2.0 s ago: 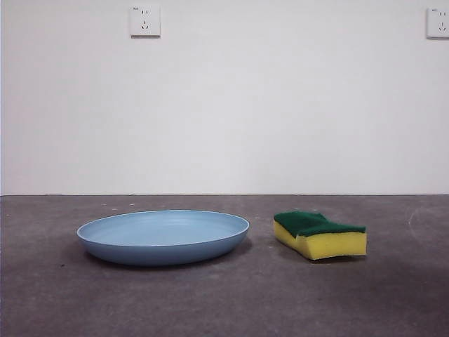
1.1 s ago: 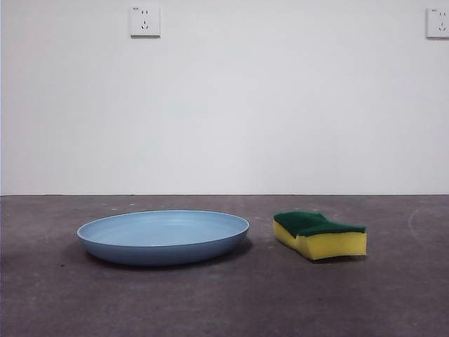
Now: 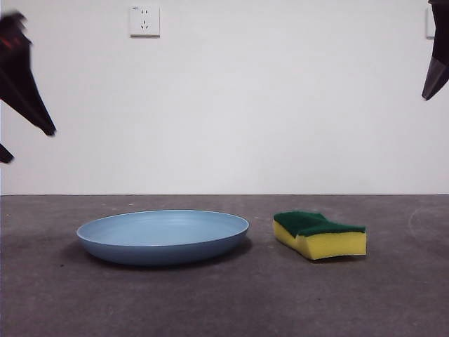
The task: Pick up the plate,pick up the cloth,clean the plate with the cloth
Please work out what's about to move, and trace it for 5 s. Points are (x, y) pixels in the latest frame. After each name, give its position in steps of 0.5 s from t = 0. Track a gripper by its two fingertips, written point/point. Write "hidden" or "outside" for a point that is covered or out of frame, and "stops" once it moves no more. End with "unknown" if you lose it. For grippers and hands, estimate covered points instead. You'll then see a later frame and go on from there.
blue plate: (163, 237) (163, 237) (162, 235) (154, 170) (144, 119) (130, 113) (147, 150) (197, 177) (216, 174) (224, 166) (237, 151)
yellow and green sponge: (319, 235) (319, 235) (319, 235) (319, 235) (319, 236) (310, 236) (282, 183) (222, 144) (191, 154) (199, 142) (223, 146)
left gripper: (53, 134)/(11, 161) (102, 208)/(62, 224) (106, 231)/(78, 238) (97, 160)/(86, 163) (85, 106)/(80, 107) (72, 96)/(66, 97) (90, 125)/(84, 126) (136, 143)/(130, 144) (153, 137)/(146, 138) (161, 134)/(155, 135) (168, 125)/(162, 126)
right gripper: (424, 99)/(448, 109) (424, 99)/(448, 109) (421, 100)/(446, 110) (342, 134)/(379, 145) (307, 205)/(348, 206) (301, 235)/(321, 230) (281, 178)/(290, 176) (221, 138)/(231, 138) (190, 150)/(200, 149) (198, 140)/(208, 139) (218, 145)/(228, 144)

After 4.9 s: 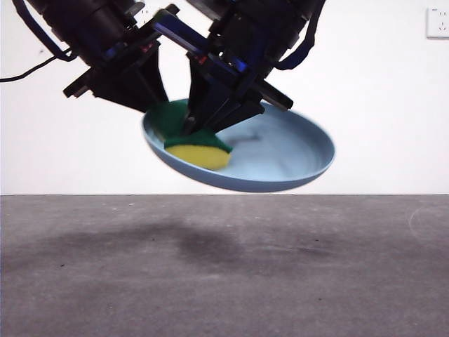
blue plate: (238, 145) (233, 167) (187, 181) (156, 218) (149, 237) stops
yellow and green sponge: (189, 136) (304, 171) (244, 141) (267, 66) (311, 58) (320, 181) (331, 232) stops
left gripper: (170, 120)/(164, 121) (163, 136)/(157, 137) (130, 144)/(124, 145) (104, 197)/(99, 198) (123, 185)/(99, 185) (115, 52)/(82, 61) (93, 0)/(60, 13) (92, 0)/(61, 13) (80, 4)/(70, 8) outside outside
right gripper: (184, 133)/(194, 134) (299, 171)/(308, 169) (241, 137)/(251, 137) (265, 59)/(274, 59) (310, 55)/(320, 52) (317, 179)/(328, 176) (299, 233)/(345, 226) (297, 170)/(342, 178) (338, 36)/(352, 39) outside outside

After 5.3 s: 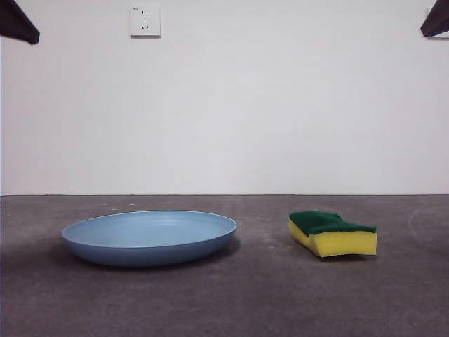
left gripper: (38, 35)/(35, 43) (37, 41)/(34, 49) (5, 2)/(3, 8) outside outside outside outside outside outside outside outside

